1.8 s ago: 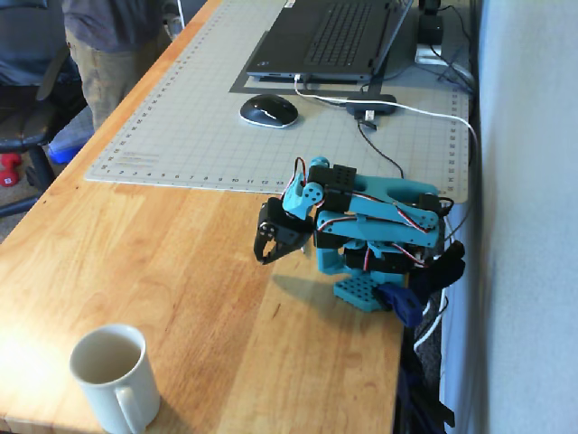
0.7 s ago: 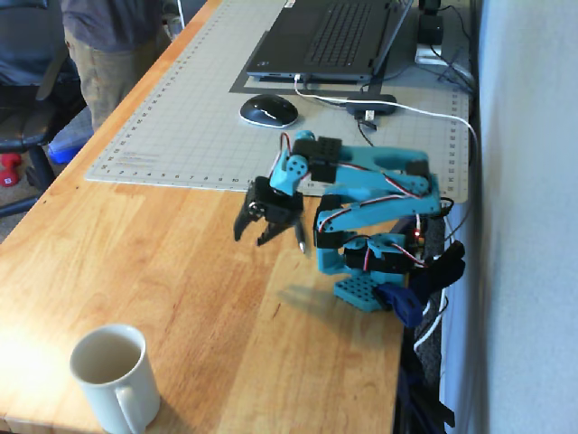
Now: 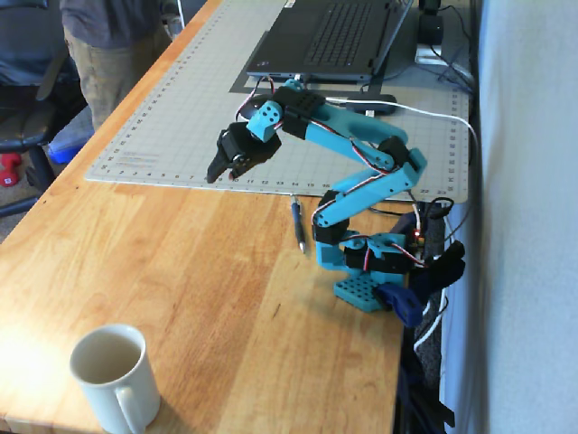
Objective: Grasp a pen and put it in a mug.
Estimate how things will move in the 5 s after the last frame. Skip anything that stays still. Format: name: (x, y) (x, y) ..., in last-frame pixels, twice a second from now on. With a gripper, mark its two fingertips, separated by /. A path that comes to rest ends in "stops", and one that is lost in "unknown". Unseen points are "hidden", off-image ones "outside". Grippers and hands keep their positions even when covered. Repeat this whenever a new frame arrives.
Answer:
blue and silver pen: (299, 224) (299, 224) (299, 224) (299, 224) (299, 224) (299, 224) (299, 224) (294, 225) (248, 217) (201, 207) (161, 204)
gripper: (226, 180)/(209, 183) (245, 163)/(232, 172) (287, 177)/(271, 185) (297, 177)/(279, 182) (308, 204)/(289, 207) (315, 222)/(296, 225) (302, 223)/(285, 226) (293, 223)/(285, 225) (262, 223)/(259, 224) (192, 204)/(190, 206) (153, 201)/(152, 203)

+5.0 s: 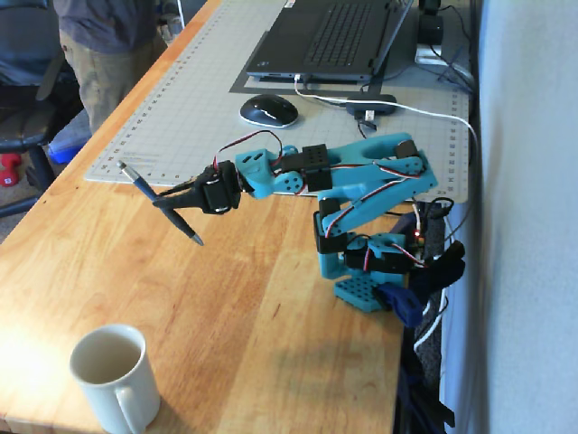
blue and silver pen: (161, 204) (133, 218) (105, 255) (78, 292) (81, 309) (92, 338) (107, 376) (110, 383) stops
gripper: (153, 201)/(152, 203) (121, 215)/(122, 217) (85, 235)/(86, 237) (67, 290)/(69, 292) (72, 313)/(73, 316) (71, 308)/(74, 314) (79, 271)/(80, 276) (109, 208)/(107, 206) (169, 205)/(167, 203) (215, 237)/(213, 235) (232, 254)/(230, 252)

